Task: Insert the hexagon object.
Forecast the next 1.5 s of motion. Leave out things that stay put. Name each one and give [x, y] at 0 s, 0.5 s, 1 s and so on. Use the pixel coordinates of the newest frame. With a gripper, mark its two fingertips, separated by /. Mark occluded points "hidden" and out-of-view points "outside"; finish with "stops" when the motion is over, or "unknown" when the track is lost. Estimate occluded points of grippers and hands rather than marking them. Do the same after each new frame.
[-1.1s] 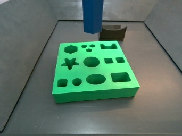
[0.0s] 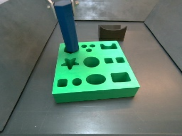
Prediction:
blue hexagonal peg: [67, 28] [67, 29] [65, 34] [69, 40]
robot gripper: [57, 19]/[75, 16] [56, 20]/[75, 18] [55, 27]/[72, 24] [60, 33]/[76, 31]

